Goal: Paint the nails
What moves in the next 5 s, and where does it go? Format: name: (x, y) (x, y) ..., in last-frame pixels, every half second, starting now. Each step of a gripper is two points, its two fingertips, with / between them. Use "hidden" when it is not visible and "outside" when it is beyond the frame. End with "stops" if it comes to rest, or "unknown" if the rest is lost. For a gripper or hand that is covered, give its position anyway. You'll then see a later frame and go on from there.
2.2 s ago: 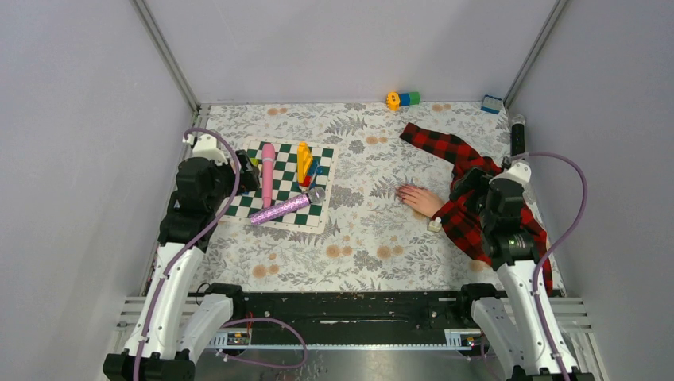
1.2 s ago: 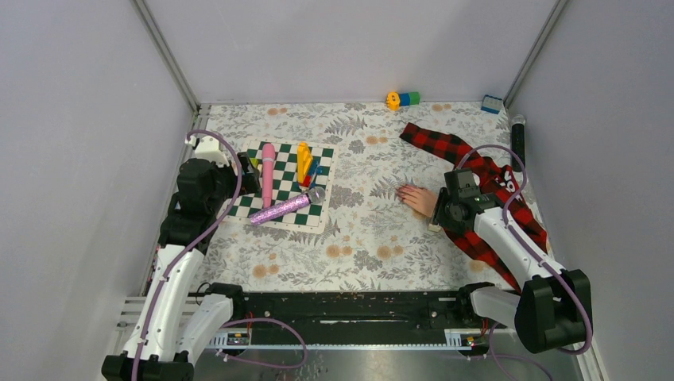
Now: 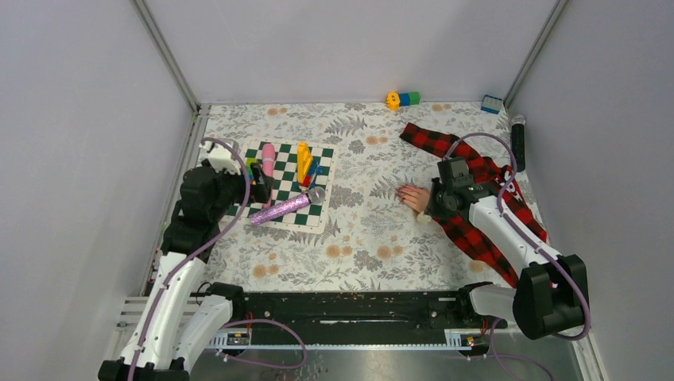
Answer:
nail polish bottle with white cap: (423, 217) (362, 209) (337, 217) (337, 214) (337, 215) (338, 213) (337, 201) (337, 202) (336, 202) (335, 205) (336, 214)
robot's left gripper: (243, 175)/(274, 178) (324, 194)/(341, 222) (329, 202)/(343, 230) (332, 209)/(340, 224) (337, 217)/(340, 223) (340, 218)/(343, 223) (339, 210)/(342, 214) (340, 210)/(343, 214) (340, 210)/(343, 214) (341, 211)/(343, 216) (344, 224)/(344, 229)
robot's right gripper: (426, 213)/(431, 214) (367, 203)/(370, 203) (342, 211)/(345, 211) (340, 210)/(343, 210) (339, 210)/(342, 210) (342, 202)/(353, 202) (346, 191)/(356, 190) (338, 194)/(345, 194) (337, 195)/(341, 195) (336, 196)/(339, 195) (334, 208)/(335, 205)

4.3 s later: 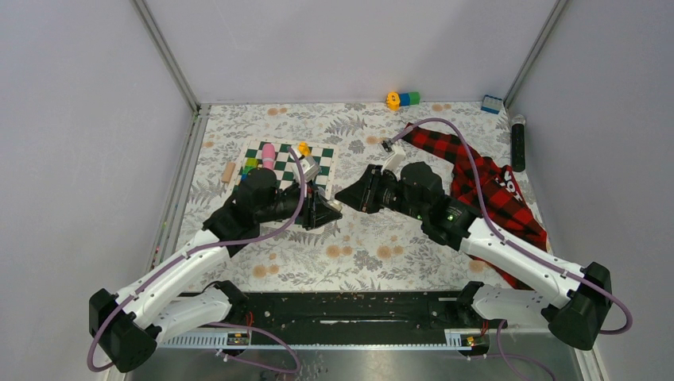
nail polish bottle with white cap: (335, 202) (336, 211) (333, 225) (330, 226) (328, 207) (323, 201) stops
robot's left gripper: (339, 210)/(342, 214) (344, 216)/(345, 221) (343, 235)/(341, 240) (341, 238)/(339, 244) (337, 215)/(338, 221) (331, 206)/(334, 210) (330, 206)/(333, 211) (329, 206)/(332, 210) (322, 191)/(336, 211) (327, 194)/(336, 208) (329, 197)/(335, 206)
robot's right gripper: (336, 195)/(339, 195) (336, 200)/(338, 198) (328, 218)/(329, 214) (326, 222)/(325, 218) (334, 204)/(342, 190) (324, 195)/(335, 188) (316, 190)/(327, 185) (318, 192)/(321, 191) (321, 191)/(324, 190) stops

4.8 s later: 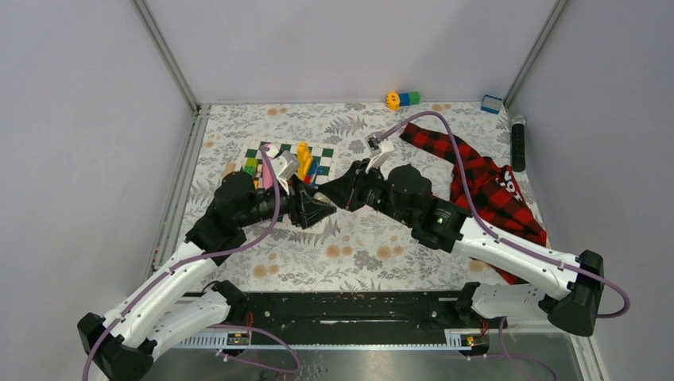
nail polish bottle with white cap: (321, 197) (318, 197) (317, 197) (325, 205) (331, 213) (325, 213) (314, 201) (307, 193) stops
robot's left gripper: (328, 196)/(336, 207) (330, 199)/(335, 206) (332, 200)/(335, 205) (337, 203)/(339, 207) (341, 223)/(340, 229) (335, 225)/(334, 232) (318, 197)/(322, 201) stops
robot's right gripper: (321, 186)/(324, 185) (320, 188)/(323, 187) (320, 188)/(323, 187) (324, 189)/(326, 187) (325, 211)/(326, 207) (333, 210)/(341, 186) (321, 185)/(335, 176) (309, 188)/(323, 186) (306, 180)/(319, 178) (306, 181)/(317, 179) (304, 186)/(315, 183)

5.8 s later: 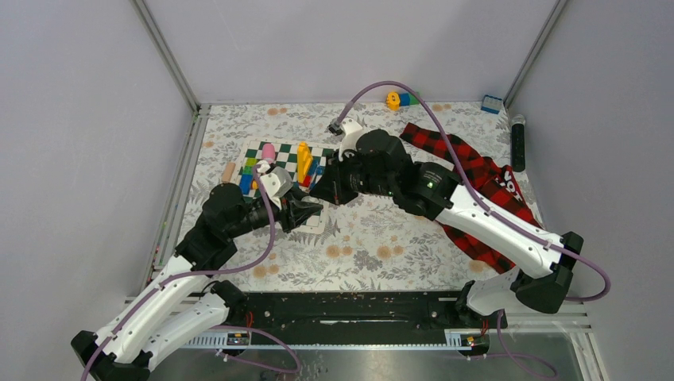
nail polish bottle with white cap: (311, 198) (319, 213) (323, 222) (319, 211) (311, 195) (307, 194) (307, 194) (308, 196) (311, 202) (316, 216) (318, 229)
robot's left gripper: (320, 200)/(324, 206) (331, 217)/(332, 224) (334, 229)/(333, 236) (330, 214)/(331, 221) (318, 198)/(322, 204) (316, 196)/(320, 201) (316, 196)/(320, 201) (316, 197)/(320, 202) (323, 204)/(325, 210) (330, 226)/(329, 233) (330, 234)/(328, 241)
robot's right gripper: (314, 190)/(314, 190) (319, 207)/(320, 206) (322, 217)/(322, 216) (322, 200)/(336, 184) (315, 186)/(328, 181) (305, 184)/(316, 181) (304, 187)/(313, 184) (308, 187)/(312, 186) (310, 194)/(313, 192) (314, 216)/(315, 212) (316, 223)/(316, 219)

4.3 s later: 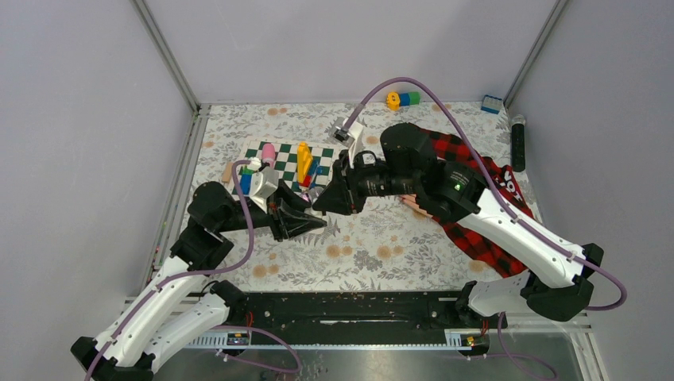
nail polish bottle with white cap: (315, 212) (318, 226) (319, 225) (316, 204) (312, 196) (310, 198) (309, 200) (309, 200) (310, 203) (317, 222) (320, 233)
robot's left gripper: (328, 215)/(329, 222) (330, 232)/(328, 239) (332, 230)/(331, 237) (326, 210)/(327, 216) (321, 201)/(324, 206) (318, 201)/(322, 206) (317, 203)/(321, 208) (317, 203)/(320, 208) (315, 204)/(319, 209) (327, 221)/(328, 228) (330, 241)/(328, 248)
robot's right gripper: (313, 206)/(315, 202) (315, 222)/(315, 218) (314, 226)/(317, 210) (333, 208)/(346, 197) (324, 201)/(336, 195) (313, 196)/(326, 190) (305, 193)/(317, 188) (308, 192)/(314, 189) (310, 192)/(311, 192) (317, 208)/(318, 208) (320, 228)/(320, 227)

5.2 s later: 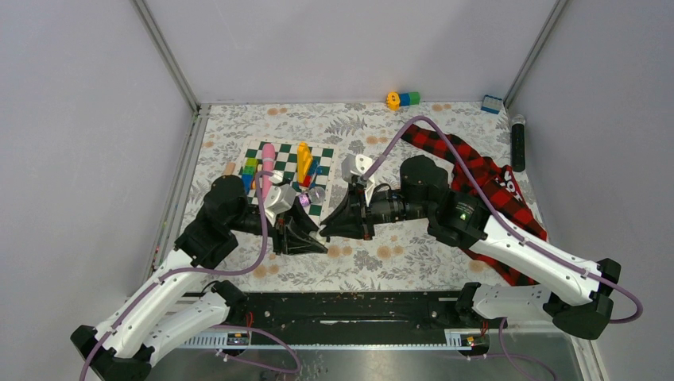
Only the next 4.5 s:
nail polish bottle with white cap: (320, 236) (318, 222) (310, 194) (307, 192) (307, 192) (306, 193) (307, 196) (312, 204) (320, 223) (319, 223)
robot's left gripper: (330, 241)/(328, 248) (330, 229)/(330, 236) (315, 197)/(319, 202) (314, 197)/(318, 202) (314, 197)/(318, 202) (314, 197)/(318, 202) (314, 198)/(318, 203) (327, 215)/(329, 221) (332, 231)/(331, 238) (332, 229)/(331, 236)
robot's right gripper: (320, 229)/(320, 227) (330, 218)/(338, 192) (324, 196)/(340, 181) (311, 189)/(322, 182) (305, 191)/(313, 186) (302, 190)/(309, 186) (304, 188)/(307, 186) (314, 204)/(315, 201) (318, 221)/(318, 217) (322, 222)/(325, 195)

